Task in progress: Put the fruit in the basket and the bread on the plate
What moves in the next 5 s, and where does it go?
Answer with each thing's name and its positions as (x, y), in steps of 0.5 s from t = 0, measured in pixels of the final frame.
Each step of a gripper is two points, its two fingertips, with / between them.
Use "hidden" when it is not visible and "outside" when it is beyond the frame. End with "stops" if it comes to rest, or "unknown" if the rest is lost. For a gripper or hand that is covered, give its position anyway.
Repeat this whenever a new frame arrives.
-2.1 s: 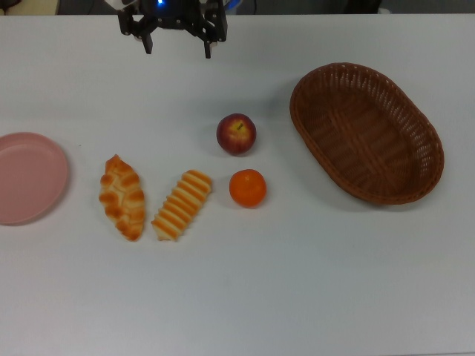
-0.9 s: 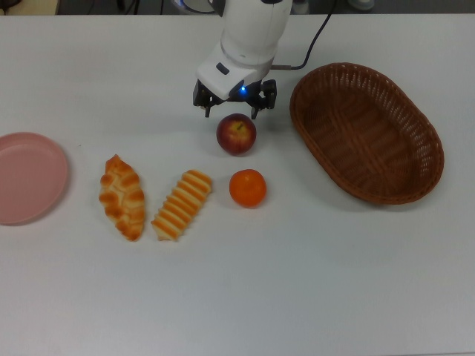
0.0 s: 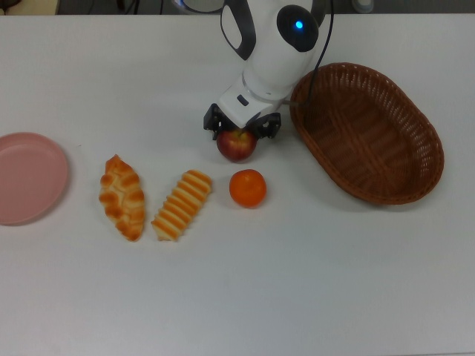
red apple: (237, 142) (246, 137) (328, 94) (327, 121) (365, 135) (355, 115) (354, 108) (356, 119) (367, 122) stops
ridged rectangular bread: (182, 205) (182, 205) (182, 205) (182, 205) (182, 205) (182, 205) (182, 205) (181, 206) (173, 208) (114, 196) (15, 162)
gripper: (214, 138)/(249, 143) (223, 134)/(260, 139) (298, 94)/(336, 95) (307, 99)/(346, 101) (268, 103)/(311, 112) (184, 143)/(226, 162) (172, 171)/(205, 198) (165, 185)/(197, 212) (166, 205)/(186, 221) (112, 200)/(122, 212) (3, 164)/(12, 176)

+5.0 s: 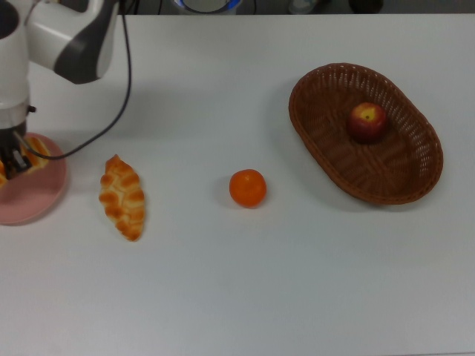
orange: (248, 188) (248, 188) (248, 188) (248, 188) (248, 188) (248, 188) (248, 188) (249, 189) (255, 189) (290, 174) (342, 155)
gripper: (3, 164)/(12, 176) outside/(1, 173) outside/(9, 176) outside/(18, 178) (111, 154)/(155, 174) (203, 157)/(248, 170) (221, 167)/(263, 177) (229, 180)/(270, 190) (232, 191)/(266, 200) (263, 170)/(300, 178) (326, 150)/(363, 155)

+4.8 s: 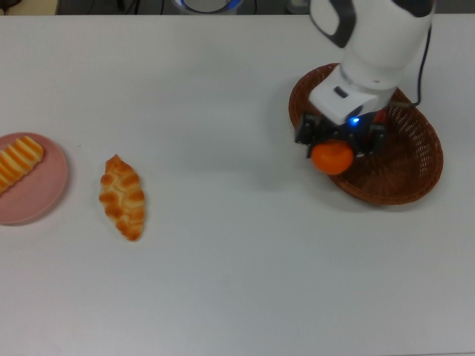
orange: (332, 155) (354, 156) (353, 162) stops
braided pointed bread: (122, 197) (122, 197) (122, 197) (122, 197) (122, 197) (122, 198) (117, 198) (113, 200) (84, 190) (38, 176) (28, 175)
gripper: (304, 157)/(341, 163) (334, 147)/(374, 153) (305, 145)/(349, 154) (151, 156)/(198, 152) (114, 164)/(158, 154) (116, 189)/(160, 185) (88, 185)/(133, 185) (99, 197)/(120, 196) (100, 200)/(108, 200) (24, 170)/(32, 172) (19, 168)/(28, 171)

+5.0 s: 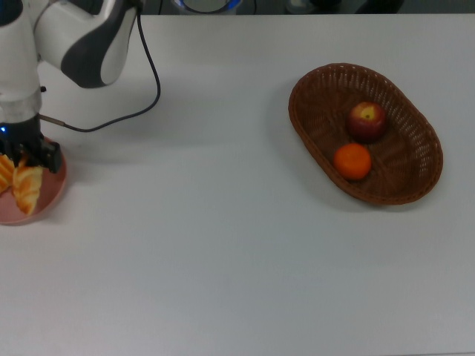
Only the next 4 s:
ridged rectangular bread: (9, 165) (4, 161) (1, 158) stops
pink plate: (19, 179) (11, 180) (6, 180) stops
gripper: (18, 167)/(26, 170) (3, 161)/(36, 172) (42, 128)/(92, 135) (126, 79)/(177, 84) (116, 59)/(169, 67) (115, 55)/(169, 63) (112, 54)/(166, 63) stops

